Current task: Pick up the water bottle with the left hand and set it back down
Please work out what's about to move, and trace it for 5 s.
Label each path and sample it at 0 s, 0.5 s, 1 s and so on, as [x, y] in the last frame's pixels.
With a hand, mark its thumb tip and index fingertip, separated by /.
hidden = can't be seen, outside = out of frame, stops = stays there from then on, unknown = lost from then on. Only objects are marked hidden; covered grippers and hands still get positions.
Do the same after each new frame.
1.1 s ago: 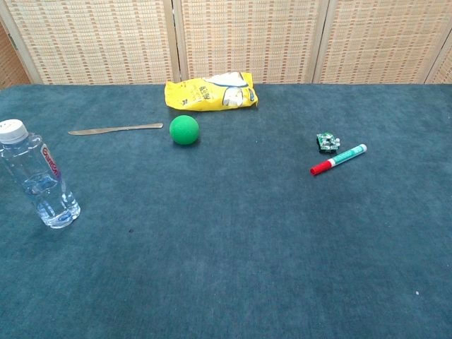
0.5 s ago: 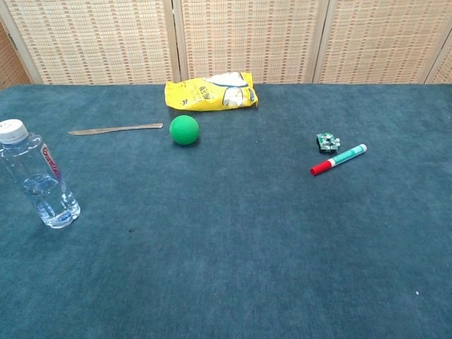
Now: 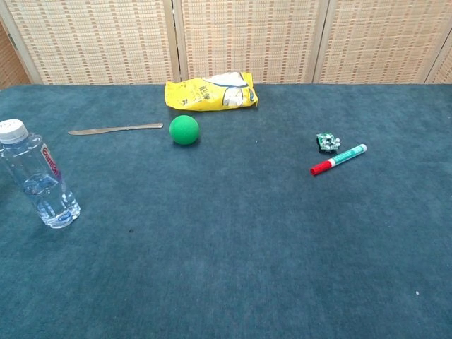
clear plastic water bottle: [39, 177] [39, 177] [44, 176] [53, 174] [53, 176] [37, 157] [4, 100] [18, 96] [17, 100] [8, 114] [24, 111]
black robot hand: outside outside [29, 190]/[45, 135] [56, 185]/[69, 129] [63, 178]/[71, 134] [52, 151]/[55, 121] [20, 104]/[21, 67] [13, 71]/[16, 44] [8, 80]/[10, 51] [23, 112]/[22, 80] [17, 85]/[18, 63]

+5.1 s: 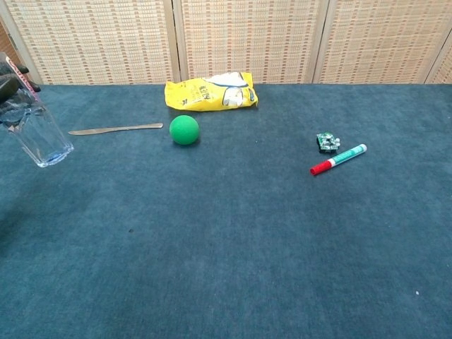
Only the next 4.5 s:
clear plastic water bottle: [27, 110] [1, 64] [8, 83] [18, 105] [29, 129] [47, 149] [43, 147] [47, 158] [42, 160] [42, 160]
black robot hand: [16, 80]/[17, 59] [0, 44]/[0, 20] [6, 58]/[8, 31] [22, 85]/[22, 59] [40, 118]/[38, 93] [61, 146]/[52, 96] [59, 145]/[54, 89] [61, 152]/[56, 97] [53, 142]/[49, 89] [23, 113]/[25, 45]

